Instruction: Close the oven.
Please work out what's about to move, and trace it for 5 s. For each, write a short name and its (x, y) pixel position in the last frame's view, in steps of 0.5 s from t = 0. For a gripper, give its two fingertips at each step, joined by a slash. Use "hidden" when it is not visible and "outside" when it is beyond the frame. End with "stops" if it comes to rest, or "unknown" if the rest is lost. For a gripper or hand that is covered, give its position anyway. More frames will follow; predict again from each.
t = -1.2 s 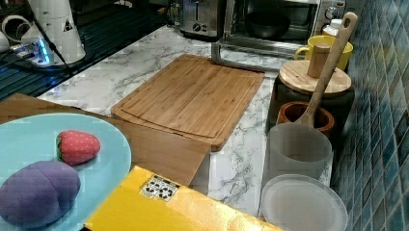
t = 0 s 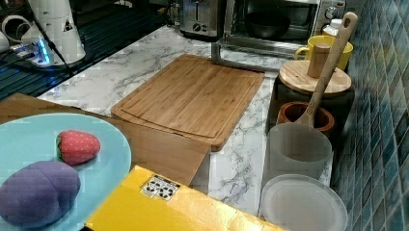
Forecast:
robot gripper: outside outside (228, 37)/(254, 41) (226, 48)/(249, 53) (222, 65)/(240, 71) (229, 64)/(244, 68) (235, 63)/(246, 66) (238, 62)/(244, 64) (240, 58)/(246, 60) (243, 54)/(249, 55) (246, 50)/(251, 51)

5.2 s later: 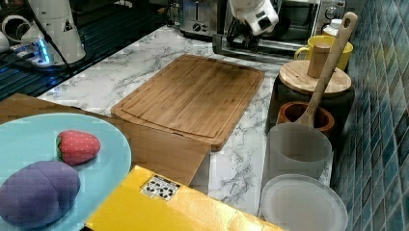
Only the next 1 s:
toaster oven door: (261, 46) (266, 32) (269, 24)

